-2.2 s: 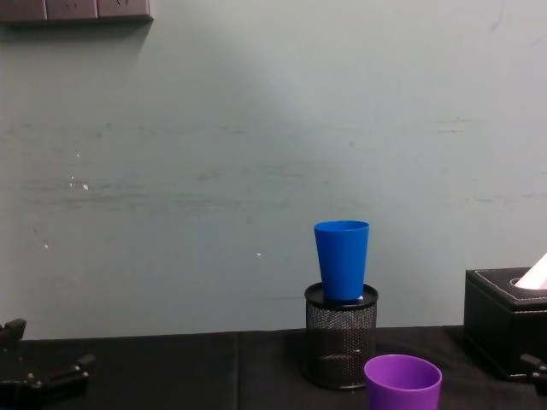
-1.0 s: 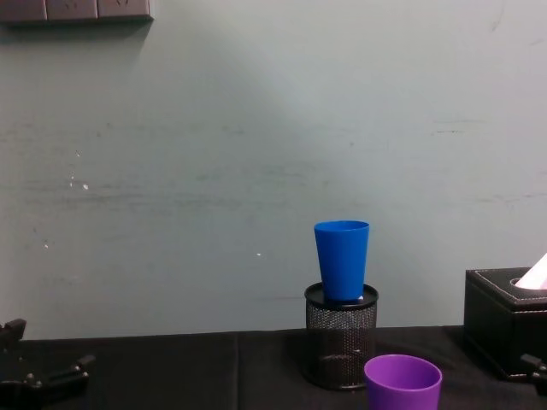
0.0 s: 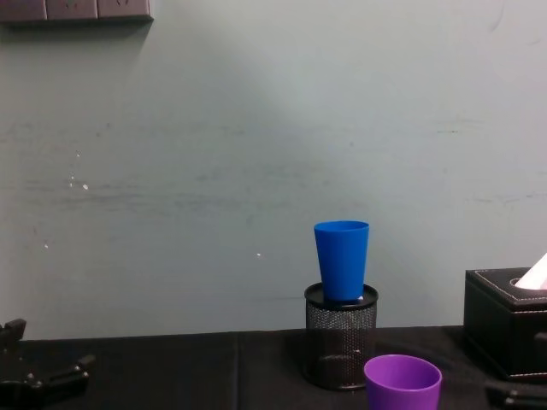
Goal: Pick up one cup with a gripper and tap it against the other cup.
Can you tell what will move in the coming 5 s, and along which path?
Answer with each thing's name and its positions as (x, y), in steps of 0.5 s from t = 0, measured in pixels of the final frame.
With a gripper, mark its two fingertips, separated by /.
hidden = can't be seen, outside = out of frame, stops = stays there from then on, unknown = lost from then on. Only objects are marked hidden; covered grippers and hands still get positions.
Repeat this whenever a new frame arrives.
purple plastic cup: (403, 405) (403, 405) (403, 405) (401, 399) (400, 391) (405, 314) (401, 283) stops
right gripper: (490, 392)/(538, 343) (434, 405)/(479, 365) (394, 408)/(431, 369) (377, 400)/(409, 366) (365, 387)/(393, 362) (368, 301)/(396, 286) (362, 266)/(391, 255) stops

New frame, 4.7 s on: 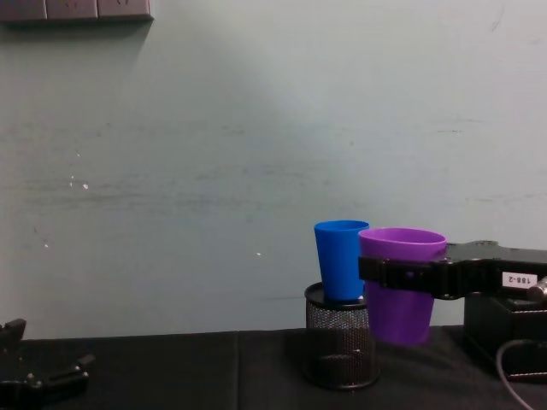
purple plastic cup: (401, 284) (401, 284) (401, 284) (401, 284) (401, 284) (401, 284) (401, 284) (401, 284) (385, 278) (361, 267) (350, 280)
right gripper: (362, 267)/(391, 255) (362, 267)/(391, 255) (362, 267)/(391, 255) (362, 267)/(391, 255) (362, 267)/(391, 255) (362, 267)/(391, 255) (362, 267)/(391, 255) (362, 267)/(391, 255) (348, 265)/(374, 250) (327, 255)/(349, 243) (316, 267)/(336, 256)

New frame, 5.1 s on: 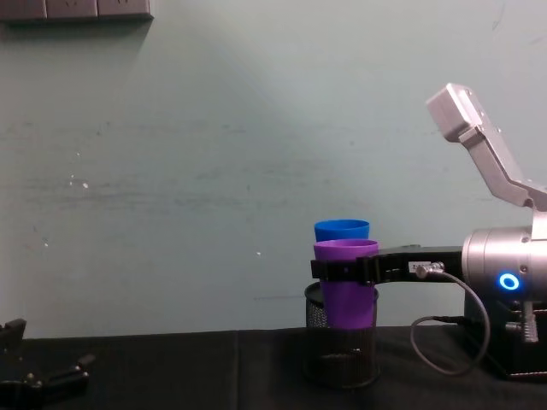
purple plastic cup: (348, 283) (346, 278) stops
right gripper: (314, 269)/(333, 259) (313, 262)/(332, 254) (315, 256)/(333, 248) stops

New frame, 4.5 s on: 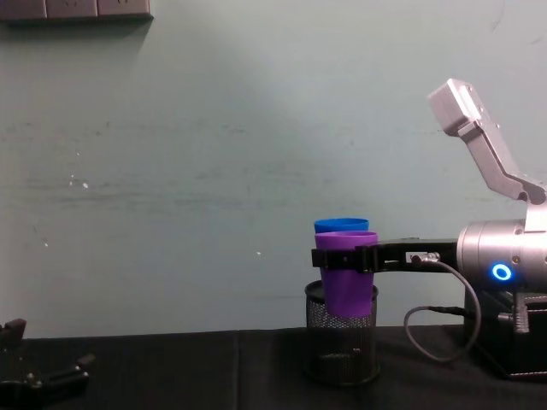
purple plastic cup: (347, 273) (347, 273) (347, 273) (347, 273) (347, 273) (347, 273) (347, 273) (347, 273) (349, 276) (360, 295) (375, 332)
right gripper: (314, 258)/(333, 249) (314, 258)/(333, 249) (314, 258)/(333, 249) (314, 258)/(333, 249) (314, 258)/(333, 249) (314, 258)/(333, 249) (314, 258)/(333, 249) (314, 258)/(333, 249) (315, 261)/(335, 251) (325, 281)/(347, 267) (338, 320)/(365, 301)

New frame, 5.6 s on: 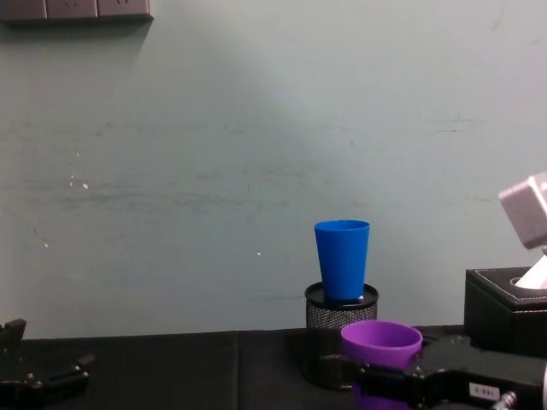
purple plastic cup: (381, 373) (386, 394) (389, 403) stops
right gripper: (344, 368)/(374, 342) (350, 391)/(380, 363) (351, 401)/(391, 364) (368, 362)/(417, 328) (397, 296)/(452, 275) (437, 322)/(499, 300) (469, 343)/(537, 319) stops

